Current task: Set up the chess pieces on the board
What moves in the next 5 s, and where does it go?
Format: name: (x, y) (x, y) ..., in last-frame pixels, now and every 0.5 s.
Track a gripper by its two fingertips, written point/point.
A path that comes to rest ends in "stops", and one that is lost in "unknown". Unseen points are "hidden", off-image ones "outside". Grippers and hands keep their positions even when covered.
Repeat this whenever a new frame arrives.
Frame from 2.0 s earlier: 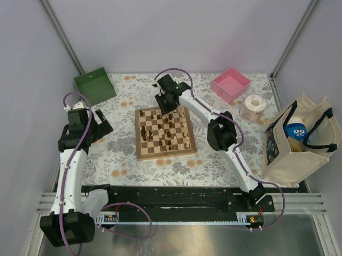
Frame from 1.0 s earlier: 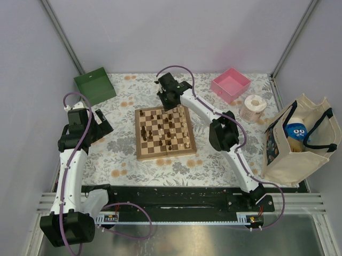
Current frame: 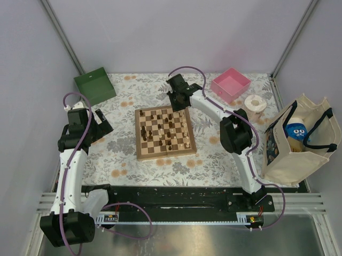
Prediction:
robot's right gripper: (174, 111)/(176, 110) (175, 111)/(176, 111) (175, 113)/(177, 112) (175, 114)/(177, 114) (176, 114)/(177, 113) (175, 113)/(177, 113) (174, 113)/(178, 112) (171, 105)/(177, 104) (155, 104)/(161, 102) (156, 114)/(162, 112) (156, 113)/(161, 111)

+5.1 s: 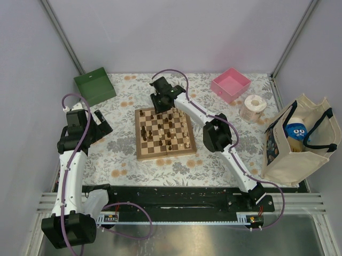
white pawn: (158, 113) (158, 113) (161, 103) (174, 114) (175, 118) stops
robot's right gripper: (156, 113)/(161, 112) (158, 113)/(160, 112) (160, 101)/(162, 100) (176, 113)/(178, 112) (175, 116)/(176, 116) (174, 119)/(176, 118) stops

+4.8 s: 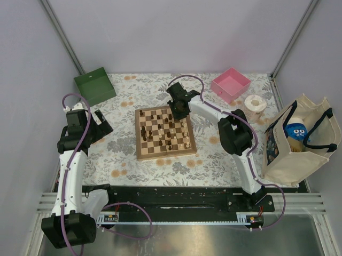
robot's right gripper: (176, 120)/(178, 119) (174, 119)/(178, 118) (175, 116)/(179, 115) (171, 126)/(175, 125) (171, 129)/(175, 128) (172, 130)/(174, 129) (175, 126)/(177, 126) (176, 123)/(178, 123) (177, 124)/(179, 124) (176, 124)/(179, 123) (173, 122)/(178, 121)

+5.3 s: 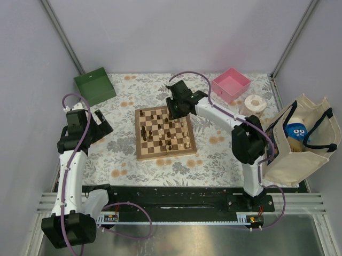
white pawn: (161, 131) (161, 131) (161, 131) (161, 131) (161, 131) (166, 126) (176, 125) (176, 128) (177, 130) stops
robot's right gripper: (170, 118)/(175, 117) (159, 126)/(164, 124) (159, 130)/(164, 128) (159, 130)/(163, 128) (161, 130)/(162, 129) (165, 123)/(167, 122) (176, 123)/(177, 123) (176, 126)/(178, 126) (177, 128)/(179, 128) stops

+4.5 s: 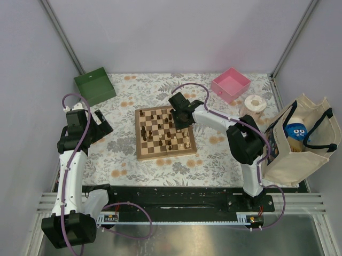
robot's right gripper: (178, 128)/(180, 128) (176, 129)/(181, 128) (175, 133)/(179, 132) (173, 138)/(177, 137) (176, 137)/(178, 136) (179, 134)/(181, 134) (178, 134)/(182, 133) (176, 132)/(180, 130) (159, 128)/(164, 126) (158, 136)/(163, 134) (158, 135)/(162, 134)

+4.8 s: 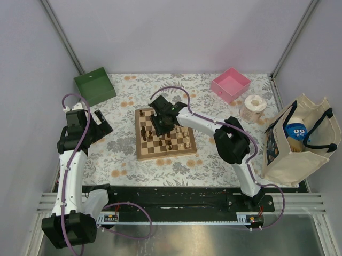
white pawn: (160, 137) (165, 133) (169, 130) (177, 136) (178, 137) (179, 139) stops
robot's right gripper: (158, 136)/(163, 133) (159, 134)/(161, 134) (168, 127)/(169, 126) (178, 134)/(179, 133) (178, 134)/(179, 134) (179, 137)/(180, 137) (180, 140)/(181, 139) (180, 139)/(182, 139) (177, 140)/(183, 138) (168, 131)/(175, 129) (166, 134)/(172, 131)

